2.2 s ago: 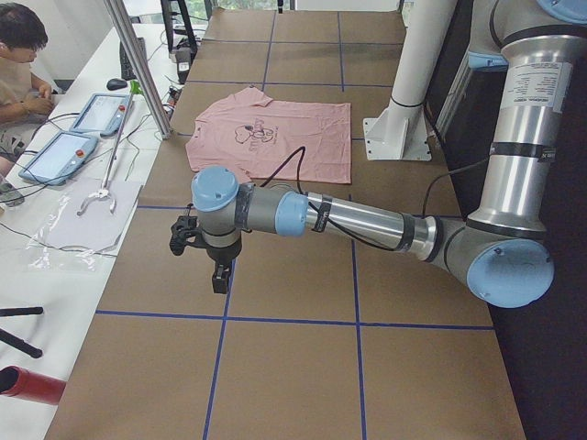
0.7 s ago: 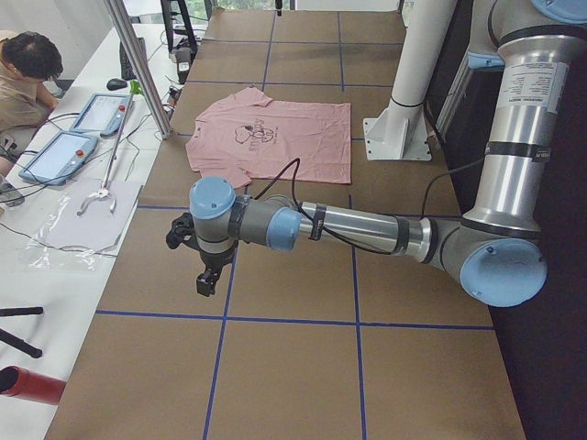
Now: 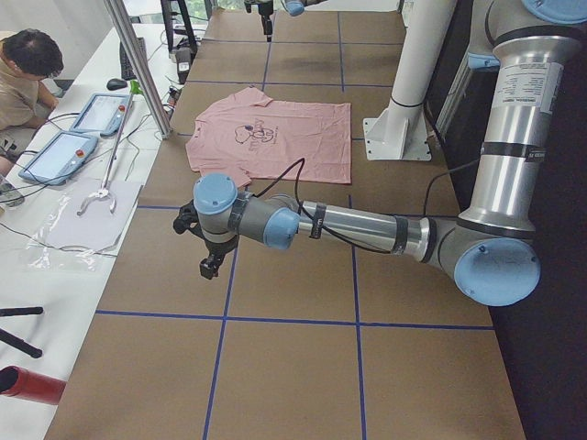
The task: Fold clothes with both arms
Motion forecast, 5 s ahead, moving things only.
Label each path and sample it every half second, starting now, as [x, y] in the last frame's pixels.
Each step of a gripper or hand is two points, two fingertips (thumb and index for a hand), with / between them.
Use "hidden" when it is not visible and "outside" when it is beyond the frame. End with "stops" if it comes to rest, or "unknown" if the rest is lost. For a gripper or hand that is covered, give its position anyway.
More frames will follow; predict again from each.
hand on the left: [42, 118]/[45, 124] [42, 119]/[45, 124] [43, 119]/[46, 124] [44, 119]/[46, 124] [45, 119]/[47, 125] [42, 125]/[44, 130] [41, 125]/[44, 130] [41, 123]/[44, 129] [41, 124]/[43, 130] [40, 127]/[41, 132] [39, 129]/[40, 135]
robot's left gripper: [216, 272]/[234, 246] [218, 264]/[234, 237] [218, 262]/[234, 236] [219, 262]/[235, 236] [219, 263]/[235, 237] [223, 260]/[238, 234] [224, 256]/[240, 230] [222, 250]/[238, 224] [217, 200]/[228, 176] [207, 183]/[216, 163] [204, 191]/[212, 175]
robot's right gripper: [265, 50]/[262, 43] [248, 79]/[251, 72] [249, 88]/[254, 82] [249, 89]/[253, 84] [251, 89]/[253, 87] [250, 89]/[250, 89] [242, 99]/[242, 99] [235, 107]/[235, 106] [230, 107]/[236, 101] [239, 94]/[247, 88] [252, 84]/[258, 80]

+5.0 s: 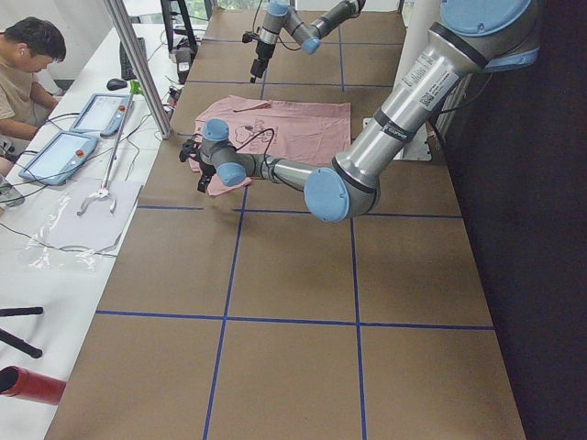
hand on the left: [39, 129]/[39, 135] [39, 129]/[40, 134] [39, 128]/[40, 134] [39, 128]/[40, 133] [38, 128]/[40, 133] [37, 129]/[39, 134] [37, 129]/[39, 135] [32, 137]/[33, 143] [28, 144]/[27, 150] [26, 146]/[26, 151] [29, 141]/[29, 146]
robot's left gripper: [204, 192]/[212, 176] [205, 196]/[212, 183] [208, 197]/[212, 189] [210, 182]/[210, 182] [218, 162]/[218, 161] [214, 155]/[214, 155] [214, 155]/[216, 150] [224, 158]/[230, 141] [246, 165]/[251, 146] [254, 163]/[258, 143] [254, 161]/[259, 141]
robot's right gripper: [252, 84]/[259, 79] [254, 83]/[260, 79] [254, 83]/[261, 79] [254, 83]/[261, 79] [254, 84]/[261, 80] [254, 84]/[261, 80] [254, 85]/[261, 81] [261, 90]/[269, 87] [296, 105]/[305, 100] [328, 107]/[336, 101] [340, 108]/[346, 104]

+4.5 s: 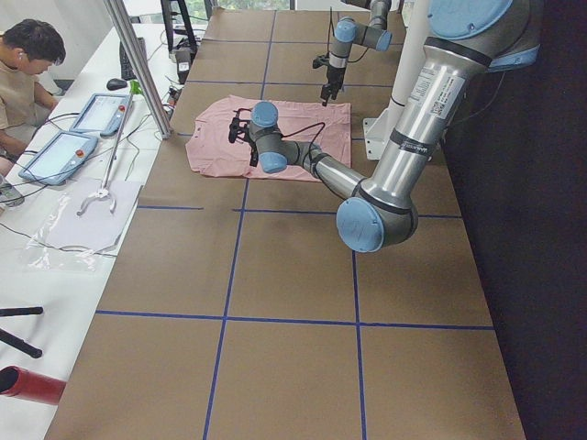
hand on the left: [26, 146]/[26, 151] [29, 141]/[29, 146] [32, 136]/[33, 141] [35, 132]/[36, 137] [35, 131]/[36, 137] [35, 130]/[36, 136] [36, 129]/[37, 135] [38, 127]/[38, 133] stops
hand on the right: [51, 104]/[56, 107] [55, 100]/[60, 103] [59, 96]/[63, 98] [62, 92]/[66, 94] [63, 90]/[67, 92] [64, 89]/[68, 91] [64, 89]/[68, 90] [63, 90]/[68, 91] stops
robot's left gripper: [254, 163]/[258, 143] [254, 161]/[259, 141] [254, 160]/[259, 140] [254, 160]/[259, 140] [254, 159]/[259, 139] [254, 158]/[259, 138] [256, 155]/[260, 135] [289, 164]/[289, 143] [328, 176]/[324, 158] [349, 183]/[343, 168] [353, 184]/[349, 173]
robot's right gripper: [328, 107]/[336, 101] [340, 108]/[346, 104] [344, 107]/[350, 102] [346, 107]/[352, 102] [348, 109]/[354, 104] [351, 107]/[351, 107] stops

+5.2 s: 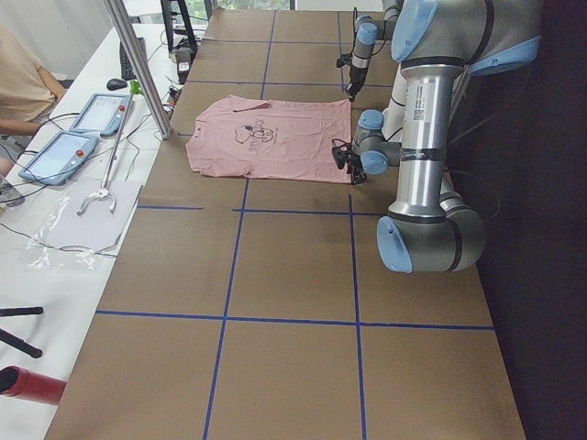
pink printed T-shirt: [271, 138] [271, 138] [271, 138] [273, 137] [275, 136] [268, 136] [255, 137] [250, 137] [246, 137] stops
hand on the left: [39, 126]/[39, 131] [39, 125]/[39, 130] [39, 124]/[39, 129] [43, 120]/[44, 125] [48, 115]/[49, 119] [50, 113]/[51, 117] [50, 113]/[51, 117] [56, 100]/[60, 102] [60, 92]/[66, 93] stops
hand on the right: [60, 93]/[64, 95] [60, 93]/[64, 95] [60, 92]/[65, 95] [62, 89]/[67, 92] [64, 86]/[70, 88] [65, 86]/[70, 88] [64, 87]/[69, 90] [66, 85]/[71, 87] stops
robot's left gripper: [353, 184]/[349, 174] [353, 185]/[349, 176] [350, 177]/[350, 177] [358, 165]/[358, 165] [362, 153]/[362, 153] [317, 143]/[317, 143] [259, 155]/[259, 155] [224, 161]/[224, 160] [212, 163]/[212, 163] [208, 164]/[208, 164] [208, 166]/[208, 165]
robot's right gripper: [351, 103]/[351, 103] [351, 103]/[351, 103] [350, 103]/[351, 102] [355, 97]/[355, 97] [352, 88]/[352, 87] [323, 89]/[323, 88] [276, 89]/[276, 89] [250, 86]/[250, 86] [236, 90]/[236, 90] [229, 91]/[230, 91] [229, 92]/[229, 92]

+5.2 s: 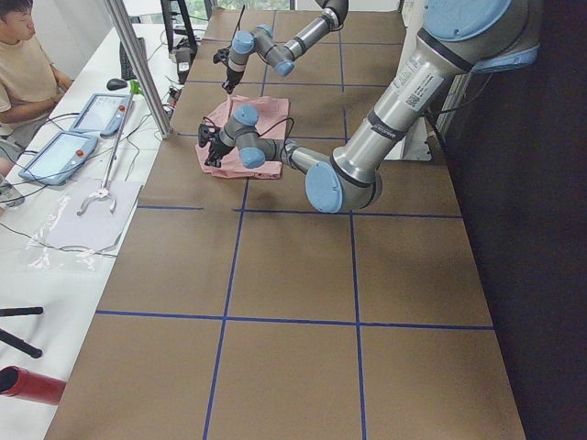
pink printed T-shirt: [245, 137] [245, 137] [245, 137] [245, 137] [245, 137] [245, 137] [248, 135] [259, 129] [278, 125] [298, 121] [318, 117]
hand on the right: [67, 83]/[72, 85] [67, 83]/[73, 85] [68, 82]/[73, 84] [68, 82]/[73, 84] [69, 81]/[75, 82] [70, 80]/[77, 79] [71, 78]/[78, 74] [71, 73]/[78, 65] [70, 77]/[76, 71] [68, 81]/[74, 78] [66, 86]/[72, 85]
robot's left gripper: [208, 165]/[208, 165] [202, 165]/[203, 156] [208, 173]/[208, 151] [213, 178]/[213, 155] [214, 180]/[214, 158] [214, 181]/[214, 158] [214, 181]/[214, 159] [214, 180]/[214, 157] [218, 165]/[219, 141] [248, 152]/[246, 130] [289, 149]/[285, 129]
robot's right gripper: [229, 94]/[230, 94] [228, 95]/[236, 88] [255, 92]/[265, 85] [275, 97]/[285, 91] [279, 101]/[289, 95] [283, 104]/[291, 99] [287, 103]/[288, 103] [299, 95]/[299, 95] [347, 87]/[347, 87] [380, 90]/[381, 88] [345, 82]/[355, 77]

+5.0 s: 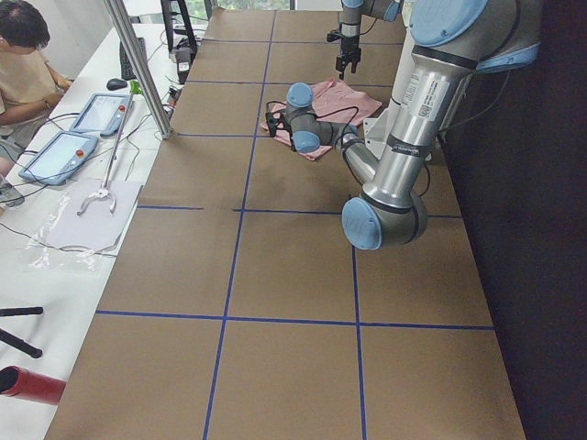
pink printed T-shirt: [320, 116] [320, 116] [320, 116] [320, 116] [320, 116] [319, 117] [310, 119] [290, 131] [271, 141] stops
hand on the left: [56, 93]/[62, 96] [57, 92]/[64, 93] [59, 90]/[65, 90] [60, 90]/[66, 90] [59, 90]/[66, 90] [59, 91]/[65, 90] [61, 88]/[68, 87] [61, 88]/[68, 86] stops
hand on the right: [66, 86]/[72, 85] [65, 85]/[72, 83] [64, 83]/[71, 81] [64, 80]/[71, 76] [66, 80]/[73, 76] [68, 80]/[75, 76] [71, 78]/[78, 74] stops
robot's left gripper: [294, 149]/[289, 130] [320, 159]/[315, 145] [321, 160]/[317, 148] [319, 161]/[315, 149] [318, 162]/[315, 153] [316, 157]/[315, 157] [296, 156]/[296, 156] [243, 150]/[243, 150] [213, 161]/[213, 155] [224, 161]/[223, 147] [225, 160]/[225, 146]
robot's right gripper: [341, 81]/[352, 75] [319, 74]/[331, 70] [317, 76]/[329, 71] [317, 77]/[329, 73] [317, 78]/[329, 73] [318, 78]/[329, 74] [318, 78]/[329, 74] [315, 77]/[327, 73] [313, 81]/[325, 77] [314, 105]/[326, 101] [318, 119]/[330, 115]

